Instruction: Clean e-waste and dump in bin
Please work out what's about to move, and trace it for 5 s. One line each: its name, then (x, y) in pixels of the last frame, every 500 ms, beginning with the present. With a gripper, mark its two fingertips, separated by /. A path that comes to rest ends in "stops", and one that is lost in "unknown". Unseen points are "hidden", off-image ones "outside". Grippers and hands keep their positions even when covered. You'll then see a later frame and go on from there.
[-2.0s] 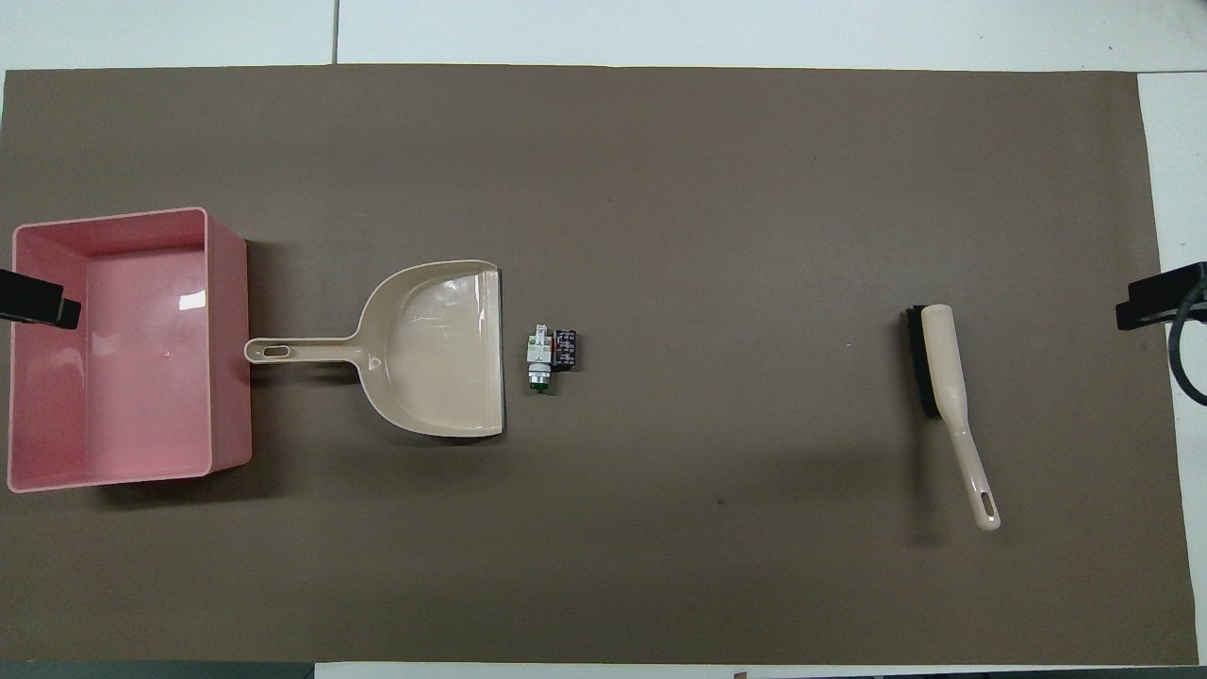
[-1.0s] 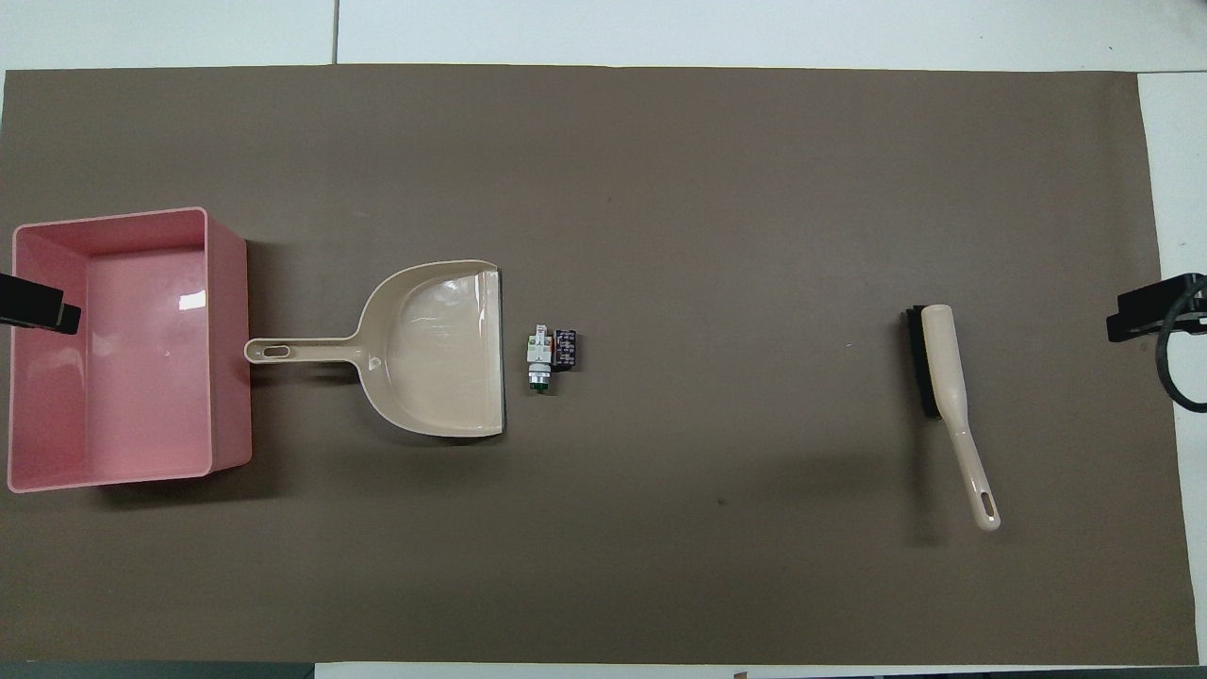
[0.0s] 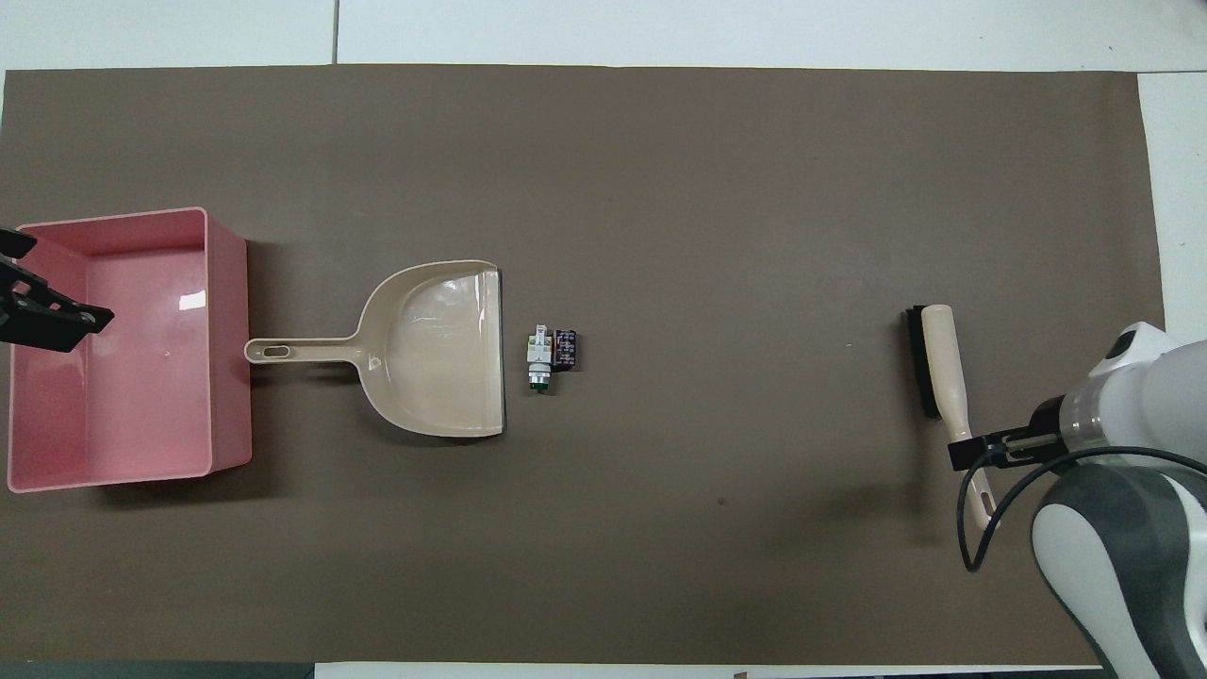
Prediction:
beige hand brush with black bristles: (951, 400) (951, 400) (951, 400) (949, 400) (943, 400) (892, 384) (786, 385) (678, 389) (645, 393) (608, 405) (573, 404)
robot's left gripper: (92, 316)/(16, 249) (155, 345)/(129, 261) (259, 365)/(249, 286) (301, 367)/(290, 296) (324, 378)/(316, 312) (326, 376)/(319, 322) (332, 363)/(330, 339) (313, 358)/(312, 334) (318, 359)/(320, 334) stops
robot's right gripper: (1042, 448)/(962, 458) (1001, 437)/(936, 446) (997, 446)/(941, 452) (990, 455)/(939, 461) (971, 458)/(952, 460) (936, 436)/(916, 440) (816, 439)/(796, 444) (700, 443)/(680, 446) (671, 451)/(651, 453) (633, 467)/(613, 468) (597, 467)/(577, 467)

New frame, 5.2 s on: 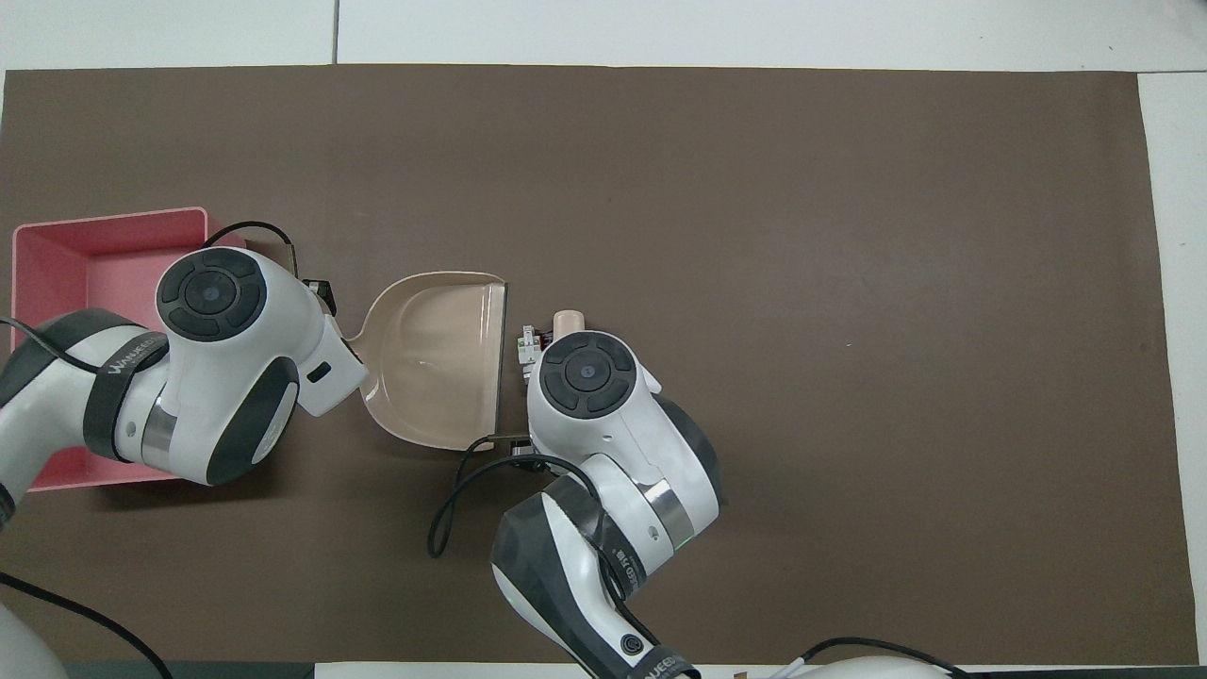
beige dustpan: (413, 358) (413, 358) (413, 358) (414, 358) (415, 358) (421, 355) (432, 349) (430, 347) (427, 348) (401, 348) (324, 332)
beige hand brush with black bristles: (562, 404) (530, 400) (527, 395) (511, 396) (480, 397) (464, 397) (460, 402) (477, 407) (511, 387) (663, 358) (841, 356)
white and orange push-button switch: (530, 358) (504, 360) (502, 360) (483, 364) (452, 364) (439, 360) (434, 360) (432, 358) (428, 358) (405, 356) (331, 344)
small black capacitor: (549, 351) (521, 349) (519, 347) (503, 348) (474, 347) (459, 343) (455, 343) (457, 341) (459, 339) (437, 334) (368, 316)
robot's left gripper: (324, 361)/(326, 337) (323, 362)/(325, 338) (323, 362)/(325, 338) (324, 363)/(326, 339) (327, 364)/(329, 340) (330, 366)/(332, 342) (346, 363)/(347, 340) (345, 362)/(346, 339) (344, 361)/(345, 338) (321, 355)/(322, 331) (220, 340)/(223, 312)
robot's right gripper: (582, 468)/(562, 468) (545, 463)/(525, 462) (544, 459)/(525, 458) (520, 459)/(501, 457) (484, 461)/(465, 457) (446, 466)/(427, 461) (456, 468)/(436, 464) (484, 473)/(464, 471) (509, 456)/(488, 455) (694, 406)/(672, 407) (875, 407)/(853, 410)

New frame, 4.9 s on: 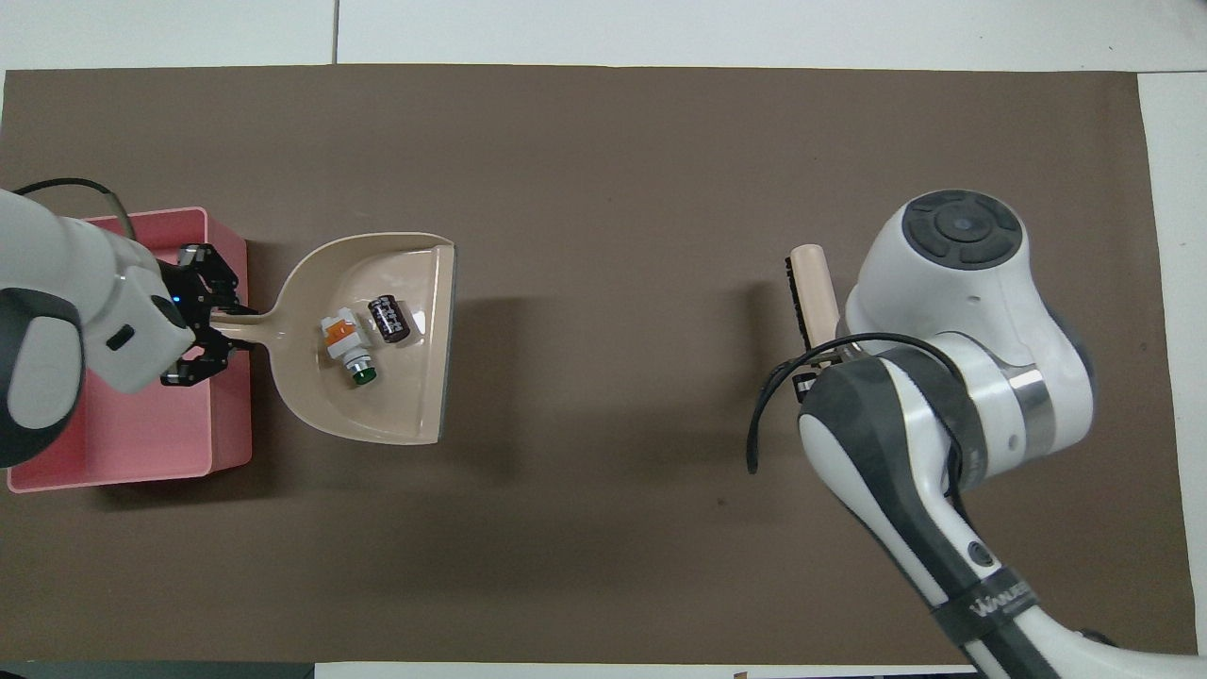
beige dustpan: (343, 336) (166, 304) (6, 310) (19, 331) (27, 341) (27, 346) (147, 344) (305, 347) (394, 361) (410, 363) (415, 364)
beige hand brush with black bristles: (828, 355) (945, 364) (967, 370) (961, 378) (954, 387) stops
white and orange push-button switch: (349, 347) (175, 323) (2, 344) (11, 352) (105, 340) (172, 333) hidden hidden hidden hidden hidden
small black capacitor: (389, 319) (199, 298) (22, 309) (83, 294) hidden hidden hidden hidden hidden hidden hidden
robot's left gripper: (238, 342)/(241, 314) (46, 326)/(46, 296) outside outside outside outside outside (228, 345)/(232, 317) (306, 362)/(309, 338) (319, 366)/(321, 342) (331, 380)/(339, 316)
robot's right gripper: (857, 407)/(836, 410) (976, 411)/(954, 413) (987, 419)/(966, 420) (984, 430)/(964, 431) (1000, 430)/(953, 432) (1026, 399)/(950, 403) (1109, 344)/(1015, 346) (1199, 321)/(1087, 321) (1155, 308)/(1051, 309) (1191, 303)/(1081, 303) (1197, 296)/(1085, 296)

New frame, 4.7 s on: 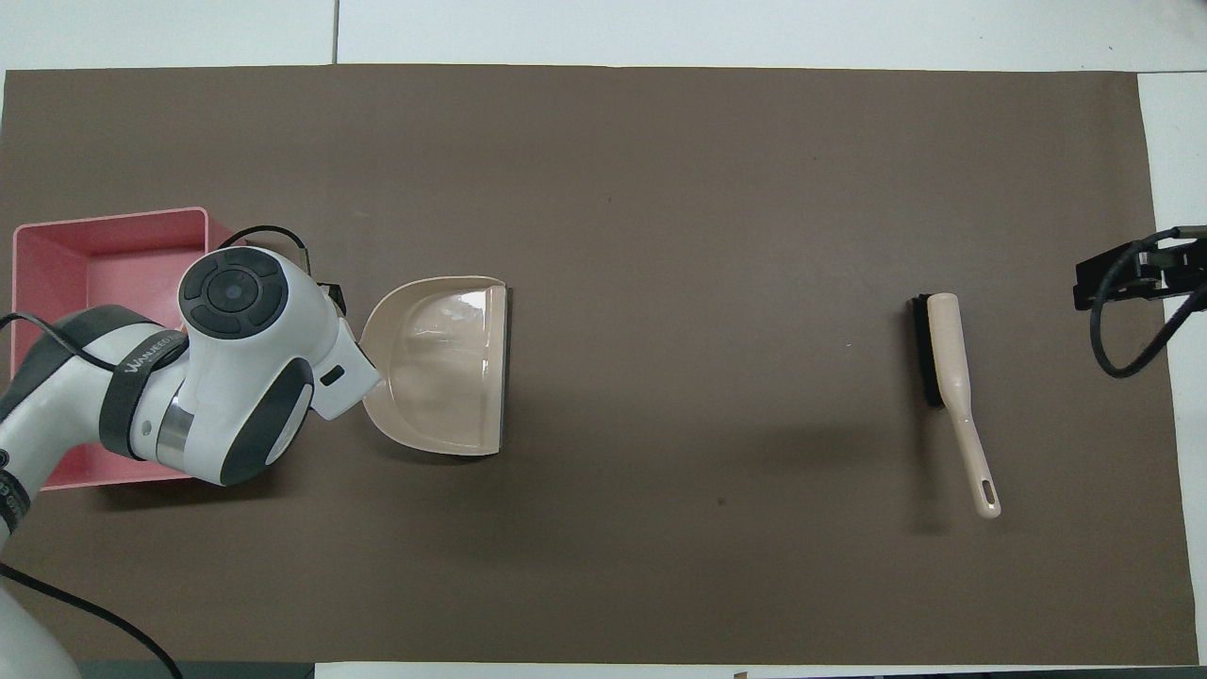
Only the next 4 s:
robot's left gripper: (330, 373)/(335, 338) (300, 390)/(300, 316) (245, 404)/(192, 345) (190, 335)/(103, 314) (76, 297)/outside (37, 296)/outside (41, 291)/outside stops

